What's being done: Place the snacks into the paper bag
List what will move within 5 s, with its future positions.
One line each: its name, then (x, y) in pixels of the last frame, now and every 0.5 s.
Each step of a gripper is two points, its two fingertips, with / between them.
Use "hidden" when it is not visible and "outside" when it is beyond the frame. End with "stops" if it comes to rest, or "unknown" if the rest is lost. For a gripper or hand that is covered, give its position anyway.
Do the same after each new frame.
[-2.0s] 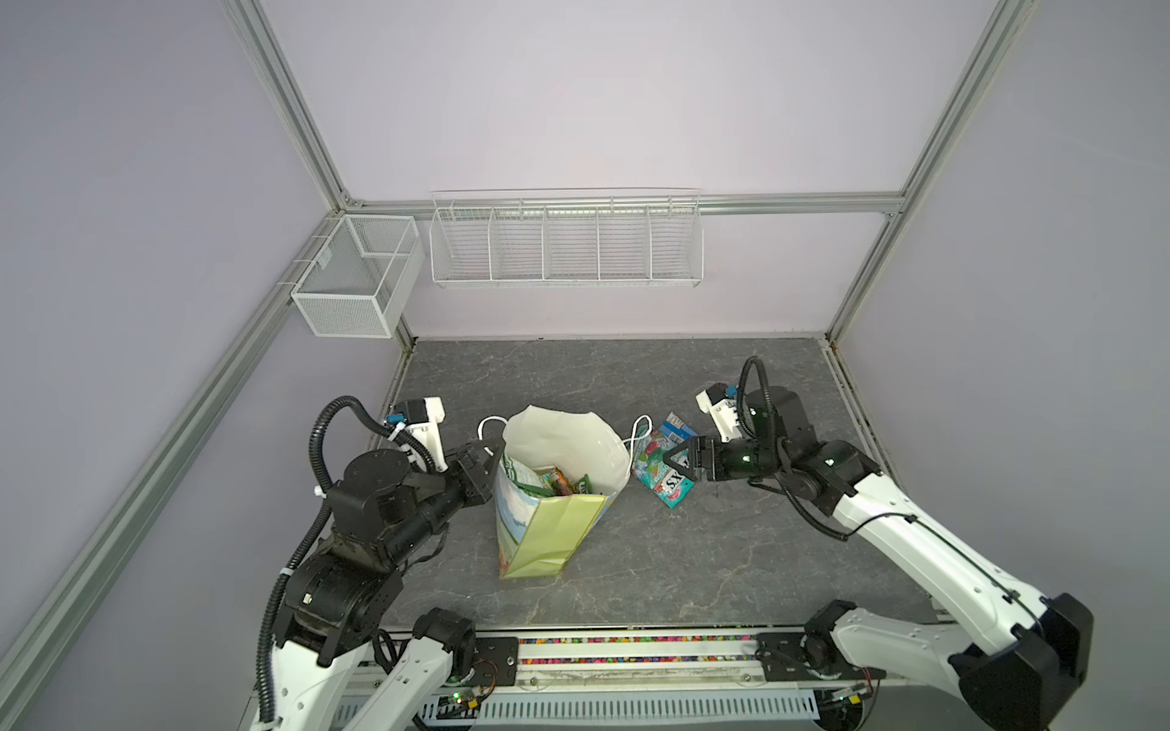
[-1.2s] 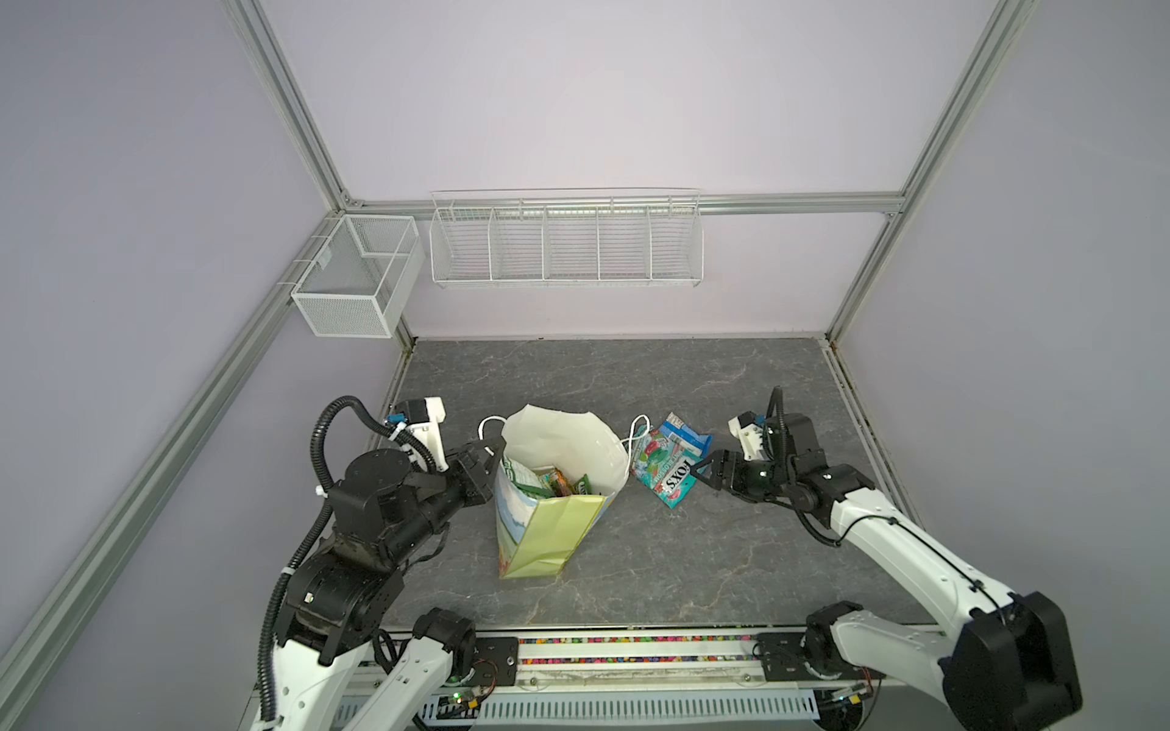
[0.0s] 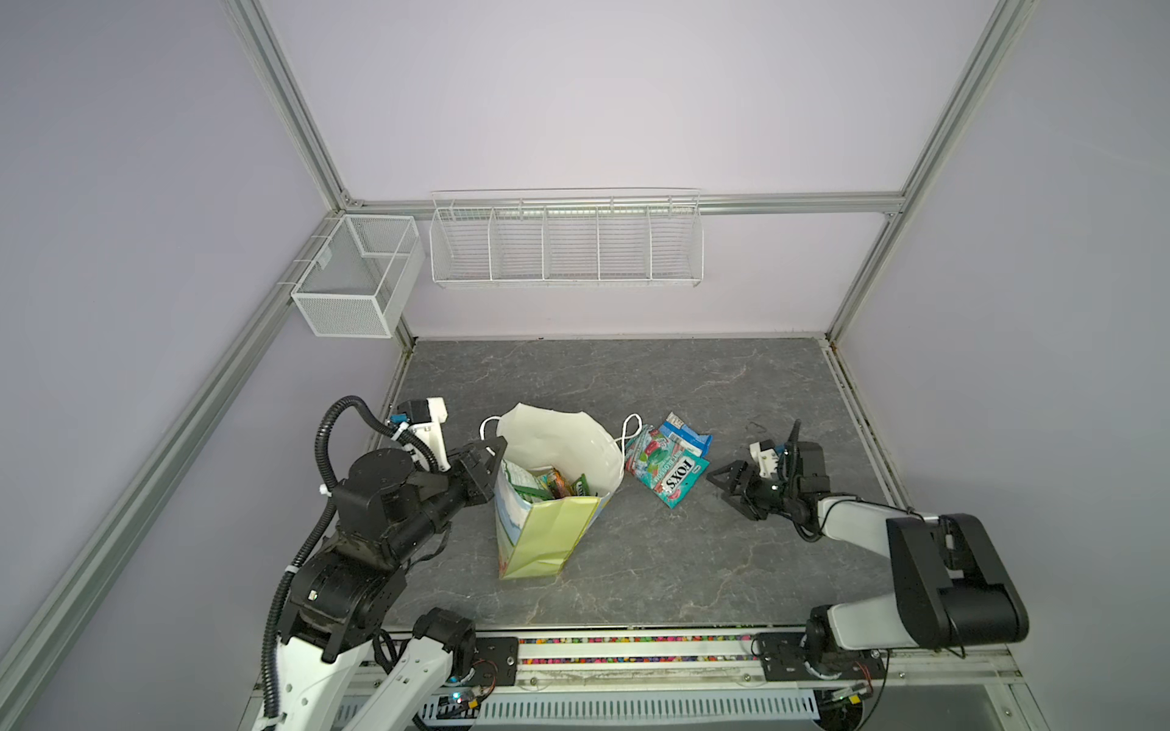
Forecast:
robot's right gripper: (708, 475)/(722, 493) (702, 468)/(712, 483) (693, 463)/(700, 476) (689, 460)/(692, 470) (693, 458)/(693, 462) (694, 457)/(694, 458) (692, 462)/(692, 463) (694, 465)/(694, 466) (693, 464)/(693, 465) (697, 463)/(698, 463) (701, 455)/(701, 455)

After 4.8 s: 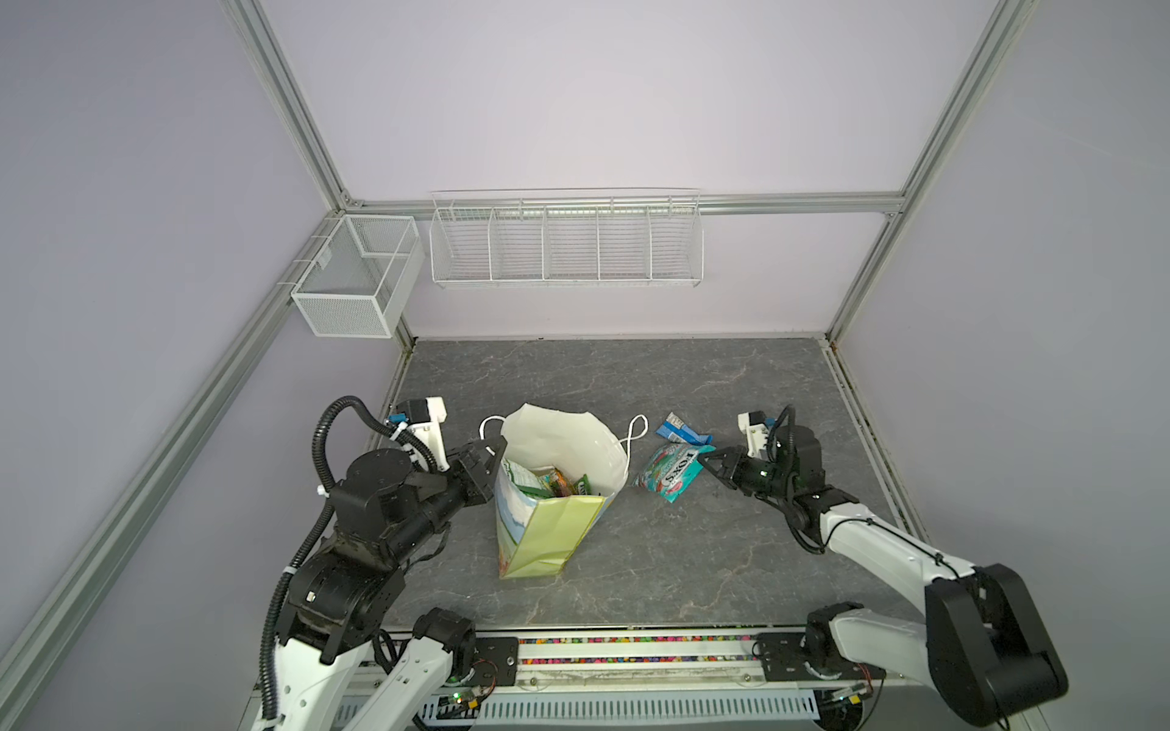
teal Fox's candy pouch: (675, 470) (691, 471) (693, 462) (695, 453) (701, 451) (703, 447) (706, 441) (700, 438) (688, 431) (662, 424) (633, 421)
robot's right gripper: (699, 455)/(700, 456) (702, 451)/(703, 452) (698, 450)/(699, 450) (703, 429)/(704, 429) (712, 424)/(713, 423) (718, 421)/(719, 420) (718, 414)/(718, 414) (713, 408)/(714, 407) (696, 399)/(696, 398) (666, 393)/(667, 392) (634, 388)/(635, 387)

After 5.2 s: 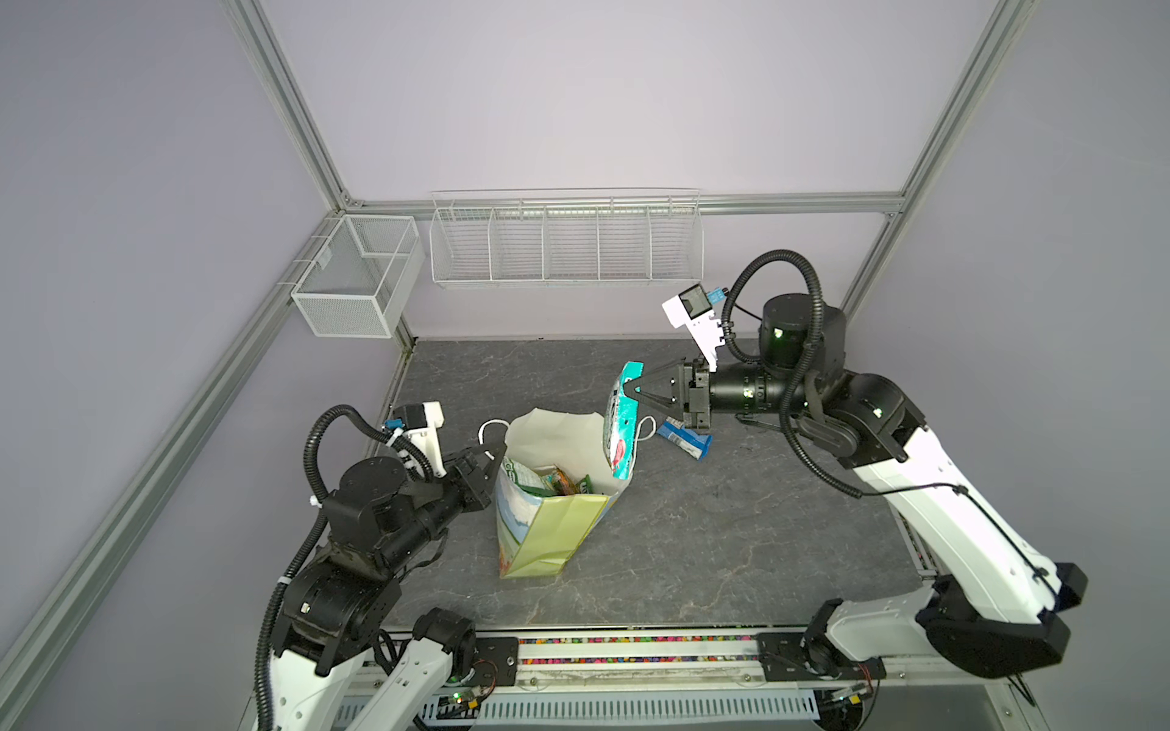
teal Fox's candy pouch: (623, 420) (594, 419) (571, 428) (557, 440) (538, 448) (521, 465) (519, 470) (511, 473) (503, 476) (504, 481) (508, 489)
yellow-green paper bag: (558, 490) (555, 490) (550, 493) (548, 494) (546, 496) (540, 498) (531, 501) stops
robot's left gripper: (502, 444)/(503, 444) (499, 449)/(501, 448) (498, 451)/(500, 451) (495, 453)/(496, 453) (491, 456)/(493, 456) (485, 461)/(486, 461) (475, 467)/(477, 467) (470, 472)/(472, 472) stops
robot's right gripper: (624, 388)/(624, 387) (597, 387)/(598, 386) (562, 398)/(563, 397) (545, 411)/(546, 410) (532, 420)/(533, 419) (518, 437)/(519, 436) (507, 443)/(507, 442) (498, 445)/(498, 445) (489, 449)/(490, 449) (482, 449)/(482, 449) (472, 449)/(480, 446)

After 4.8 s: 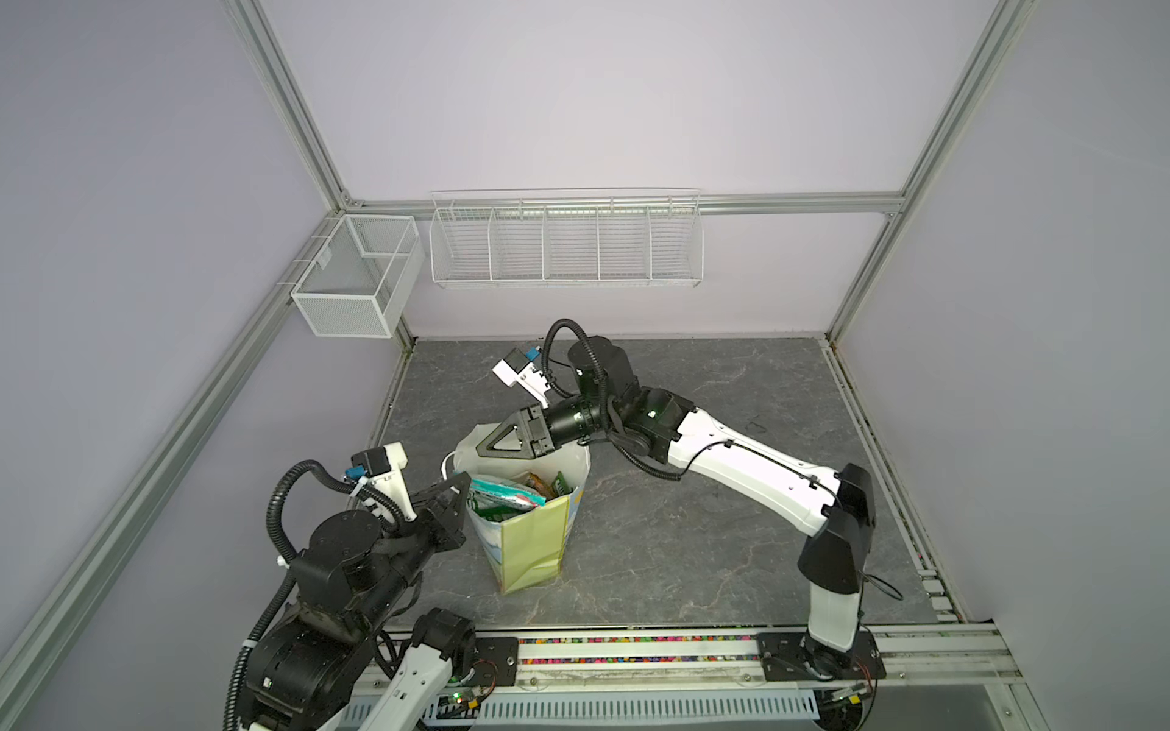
robot's left gripper: (466, 476)/(468, 476) (466, 476)/(468, 476) (467, 475)/(469, 475) (470, 471)/(471, 471) (474, 464)/(476, 463) (478, 459)/(479, 459) stops
robot's right gripper: (474, 451)/(480, 448) (479, 451)/(491, 444) (513, 431)/(528, 420) (564, 418)/(582, 409) (602, 411)/(623, 402) (628, 404)/(652, 399) (669, 390)/(693, 391) (691, 397)/(717, 402) (692, 411)/(721, 417) (690, 421)/(720, 427) (690, 428)/(718, 437)

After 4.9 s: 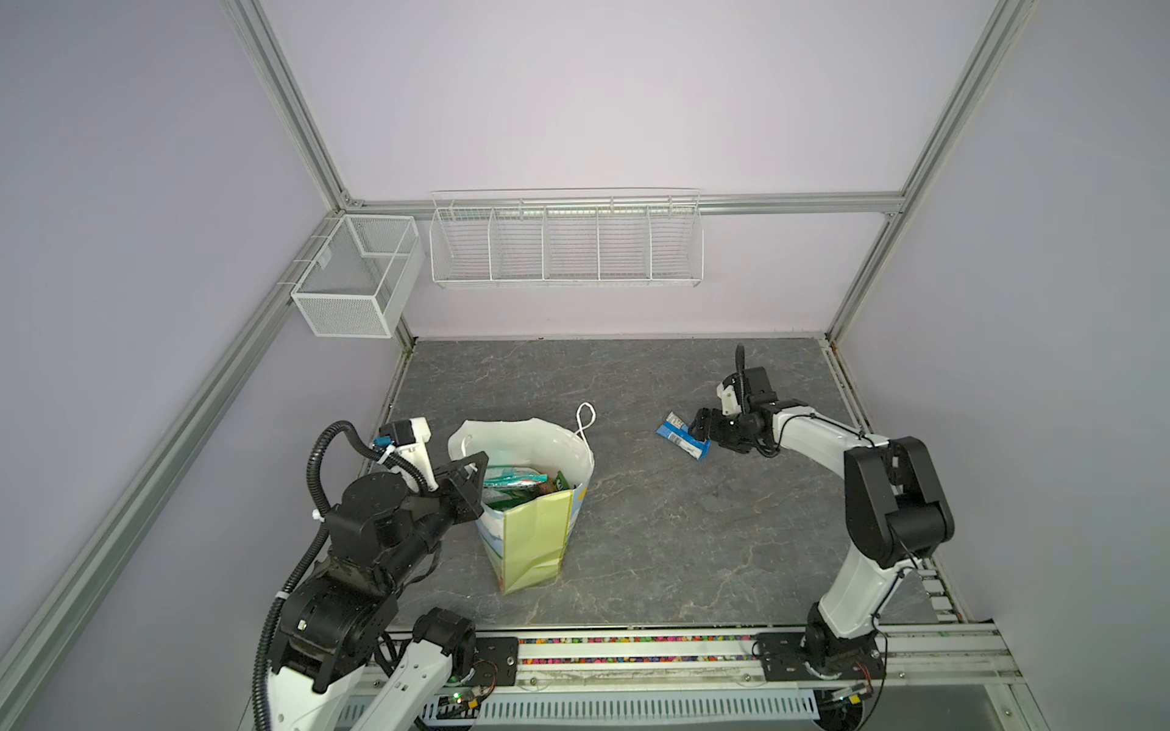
blue and white snack packet: (684, 435) (684, 435) (683, 435) (682, 434) (684, 426) (684, 411) (683, 399) (682, 387) (675, 385) (660, 382) (639, 384)
robot's right gripper: (690, 428)/(719, 437) (685, 429)/(709, 439) (687, 434)/(700, 440) (690, 436)/(695, 438) (693, 425)/(697, 427) (693, 415)/(696, 416) (694, 402)/(697, 403) (694, 392)/(697, 393) (690, 391)/(693, 391) (676, 389)/(680, 388) (656, 393)/(660, 391)

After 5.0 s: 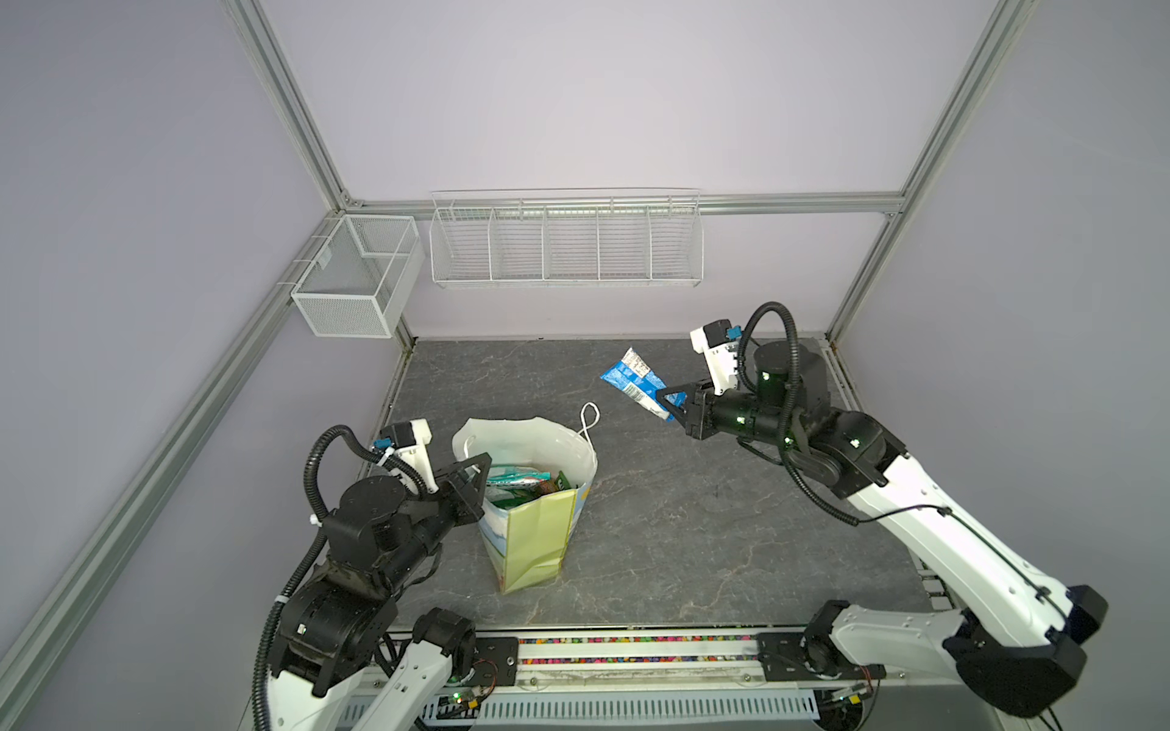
teal Fox's candy pouch: (516, 479) (516, 479) (516, 479) (516, 479) (516, 480) (515, 481) (514, 482) (514, 482) (514, 481) (527, 472) (546, 455)
blue and white snack packet: (642, 384) (607, 394) (575, 407) (552, 415) (554, 445) (558, 466) (558, 466) (558, 466) (556, 465) (570, 454) (591, 444)
yellow-green paper bag: (528, 499) (528, 499) (528, 499) (528, 499) (528, 499) (528, 499) (527, 499) (526, 499) (525, 499) (540, 489) (564, 474)
robot's left gripper: (487, 457)/(489, 457) (487, 458)/(488, 458) (487, 459)/(488, 458) (487, 459)/(488, 458) (486, 459)/(488, 459) (485, 460)/(487, 460) (486, 461)/(487, 460) (486, 461)/(488, 461) (487, 460)/(489, 459) (494, 442)/(496, 442) (503, 422)/(504, 422)
robot's right gripper: (658, 392)/(662, 391) (624, 403)/(628, 401) (592, 415)/(597, 412) (569, 421)/(574, 418) (552, 427)/(569, 417) (551, 430)/(579, 413) (570, 423)/(601, 404) (570, 433)/(599, 415) (574, 428)/(577, 426) (588, 411)/(590, 410) (604, 394)/(605, 393)

